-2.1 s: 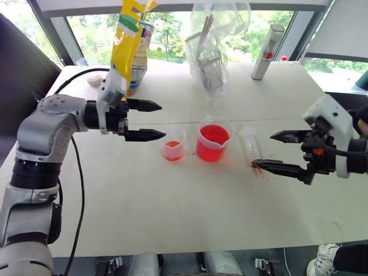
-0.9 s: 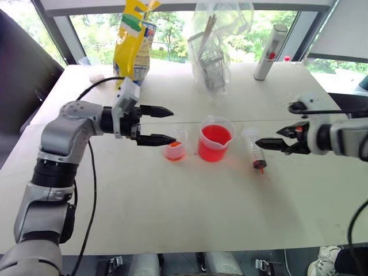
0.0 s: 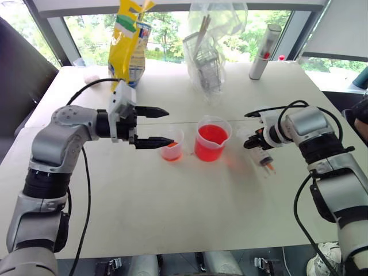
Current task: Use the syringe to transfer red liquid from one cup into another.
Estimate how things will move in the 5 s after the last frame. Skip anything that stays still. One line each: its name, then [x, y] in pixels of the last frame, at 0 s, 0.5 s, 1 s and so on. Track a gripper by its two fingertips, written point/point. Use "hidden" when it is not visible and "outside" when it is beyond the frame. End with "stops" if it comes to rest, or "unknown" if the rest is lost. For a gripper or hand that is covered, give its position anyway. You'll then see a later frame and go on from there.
clear plastic syringe: [255, 147] [262, 92] [240, 72] [215, 104] [212, 109] [210, 112] [212, 111] [213, 108] stops
left gripper: [170, 114]/[175, 141] [170, 103]/[176, 130] [179, 90]/[183, 117] [197, 70]/[204, 97] [206, 75]/[212, 90] [214, 81]/[216, 85] [216, 79]/[218, 83] [217, 75]/[220, 79] [218, 73]/[220, 77] [218, 72]/[220, 76] [208, 70]/[212, 77]
right gripper: [243, 146]/[253, 138] [249, 93]/[263, 87] [225, 70]/[246, 69] [204, 103]/[221, 99] [200, 109]/[217, 105] [198, 113]/[215, 108] [200, 112]/[217, 108] stops

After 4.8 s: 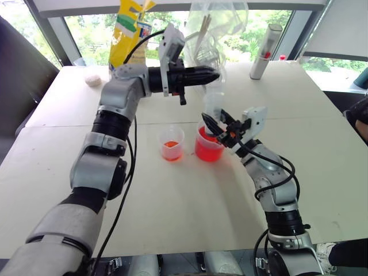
clear plastic syringe: [213, 106] [212, 105] [210, 105] [200, 74] [172, 89] [167, 101] [166, 104] [166, 106] [166, 108] [174, 96] [182, 84]
left gripper: [218, 71]/[220, 75] [193, 67]/[200, 80] [168, 63]/[180, 85] [163, 80]/[174, 102] [150, 81]/[160, 105] [151, 63]/[163, 84] [163, 64]/[167, 70] [166, 70]/[168, 73] [167, 75]/[169, 79] [158, 80]/[163, 91] [148, 84]/[157, 102]
right gripper: [202, 113]/[219, 109] [200, 112]/[218, 108] [198, 112]/[216, 106] [186, 82]/[207, 76] [161, 96]/[179, 90] [157, 109]/[173, 102] [157, 113]/[173, 106] [156, 113]/[172, 106] [155, 113]/[171, 105] [163, 100]/[180, 93] [171, 88]/[189, 81]

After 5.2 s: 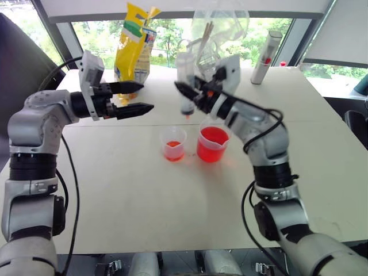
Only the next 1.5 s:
clear plastic syringe: [186, 79] [213, 95] [237, 128] [252, 148]
left gripper: [144, 86]/[154, 106] [152, 97]/[161, 119] [160, 108]/[168, 131] [166, 116]/[173, 140]
right gripper: [175, 83]/[192, 76] [201, 97]/[218, 91] [223, 126]/[239, 121] [239, 141]/[258, 137]

